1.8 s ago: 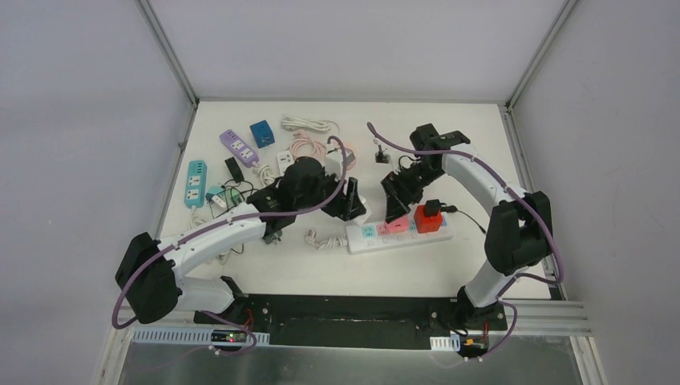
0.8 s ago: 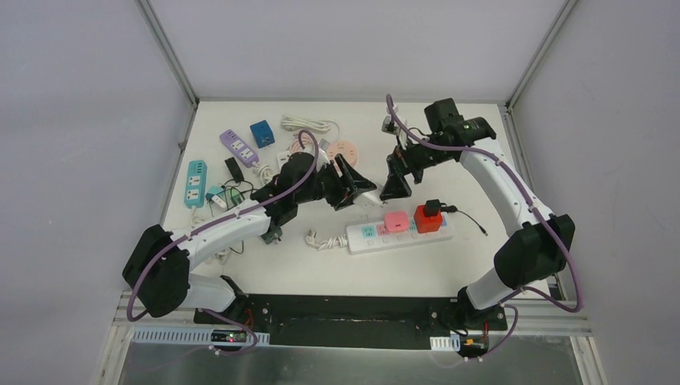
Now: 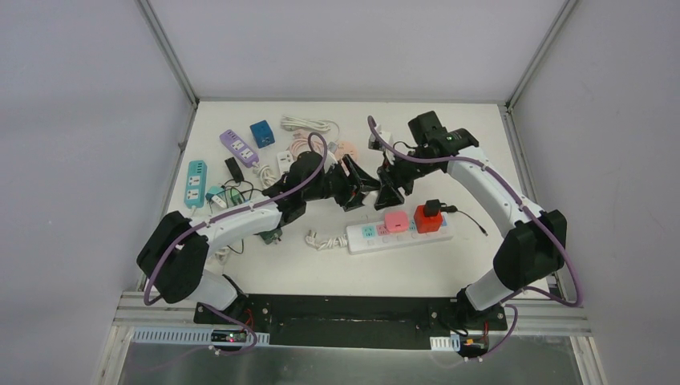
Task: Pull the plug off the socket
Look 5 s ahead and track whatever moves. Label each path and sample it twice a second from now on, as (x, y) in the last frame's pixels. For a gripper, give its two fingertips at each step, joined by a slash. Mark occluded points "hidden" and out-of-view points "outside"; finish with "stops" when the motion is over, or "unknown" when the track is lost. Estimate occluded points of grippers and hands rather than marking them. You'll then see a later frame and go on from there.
white cube plug: (372, 198) (374, 198) (374, 194) (356, 183) (331, 175) (318, 175) (315, 176) (315, 176) (315, 177) hidden hidden
robot's left gripper: (376, 196)/(384, 185) (368, 194)/(380, 176) (324, 187)/(343, 173) (264, 186)/(293, 176) (237, 191)/(266, 179) (232, 192)/(263, 180) (230, 192)/(262, 180) (234, 194)/(263, 182) (292, 197)/(318, 194) (335, 206)/(356, 203) (370, 208)/(387, 206)
robot's right gripper: (376, 206)/(379, 194) (376, 207)/(380, 195) (376, 206)/(381, 195) (353, 194)/(362, 183) (321, 180)/(334, 171) (312, 180)/(326, 172) (307, 184)/(325, 173) (310, 172)/(331, 155) (378, 186)/(391, 167) (425, 199)/(443, 188) (442, 208)/(461, 201)

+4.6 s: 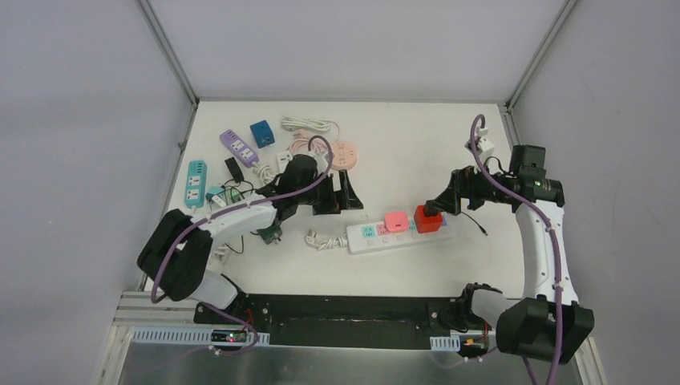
robot's left gripper: (343, 208)/(363, 204) (379, 211)/(395, 209) (396, 214)/(405, 211) (400, 218)/(409, 218) (396, 225)/(407, 233) (399, 222)/(408, 235) (400, 222)/(406, 232) (403, 225)/(406, 230) stops
robot's right gripper: (432, 203)/(451, 193) (443, 207)/(462, 201) (443, 207)/(462, 201) (442, 208)/(460, 202) (442, 207)/(460, 201) (444, 206)/(461, 203) (458, 208)/(460, 208) (455, 218)/(455, 218) (444, 224)/(445, 224) stops

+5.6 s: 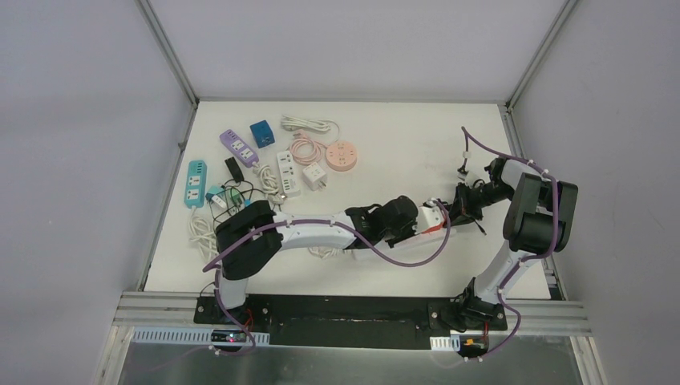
pink plug: hidden hidden hidden hidden hidden hidden hidden hidden (382, 214) (335, 205) (291, 197)
robot's left gripper: (403, 227)/(405, 231) (404, 229)/(405, 233) (403, 227)/(404, 231) (402, 227)/(404, 231) (402, 228)/(404, 232) (403, 230)/(404, 234) (403, 228)/(404, 232) (403, 220)/(405, 224) (378, 212)/(380, 216) (324, 201)/(328, 202) (293, 193)/(297, 194)

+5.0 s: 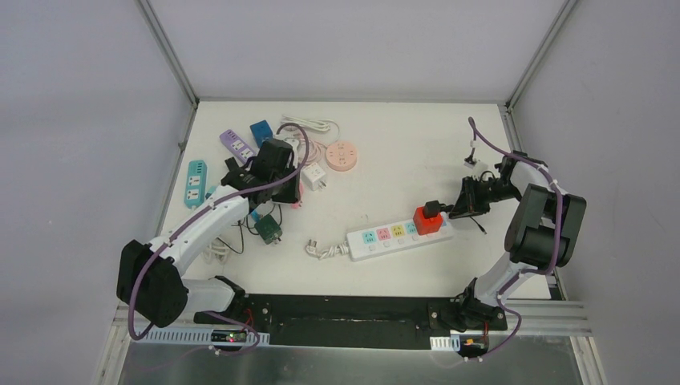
pink plug: (292, 198) (270, 199) (259, 199) stops
robot's left gripper: (295, 194)/(300, 195) (269, 193)/(273, 192) (252, 204)/(263, 202) (243, 190)/(260, 188) (275, 183)/(293, 181) (286, 164)/(307, 164) (295, 170)/(313, 168) (295, 171)/(312, 171) (300, 174)/(316, 178) (341, 199)/(356, 222) (378, 210)/(389, 238)
robot's right gripper: (450, 216)/(452, 216) (451, 216)/(452, 216) (452, 216)/(453, 216) (453, 214)/(454, 214) (455, 207)/(458, 207) (453, 190)/(466, 178) (437, 201)/(435, 171) (435, 210)/(423, 183) (435, 223)/(426, 206) (433, 217)/(428, 207) (433, 215)/(431, 208)

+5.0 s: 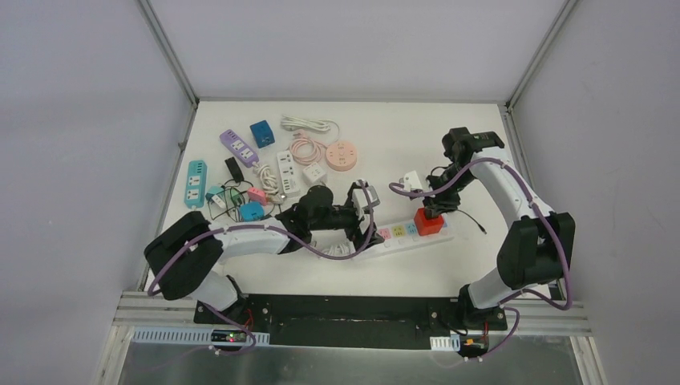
robot's left gripper: (375, 210)/(386, 238) (403, 211)/(412, 240) (417, 206)/(426, 234) (423, 211)/(430, 232) (424, 214)/(429, 231) stops

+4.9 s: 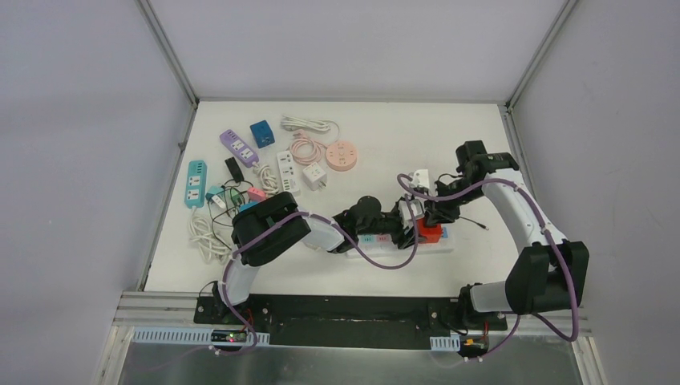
black corded plug: (433, 216) (436, 217) (438, 218) (434, 216) (451, 203) (448, 187) (445, 171) (440, 163) (436, 163) (432, 164) (430, 165)
robot's left gripper: (420, 217)/(425, 234) (418, 217)/(423, 234) (421, 218)/(427, 236) (419, 219)/(424, 236) (419, 218)/(424, 235) (409, 211)/(421, 238) (390, 172)/(410, 190) (401, 152)/(422, 165) (415, 166)/(433, 178) (424, 164)/(433, 170) (424, 167)/(432, 172)
robot's right gripper: (427, 222)/(427, 214) (423, 223)/(423, 215) (433, 224)/(433, 217) (421, 223)/(420, 215) (444, 204)/(444, 197) (442, 174)/(445, 169) (447, 153)/(452, 154) (436, 156)/(438, 160) (427, 156)/(429, 160) (422, 158)/(424, 162) (419, 156)/(426, 170)

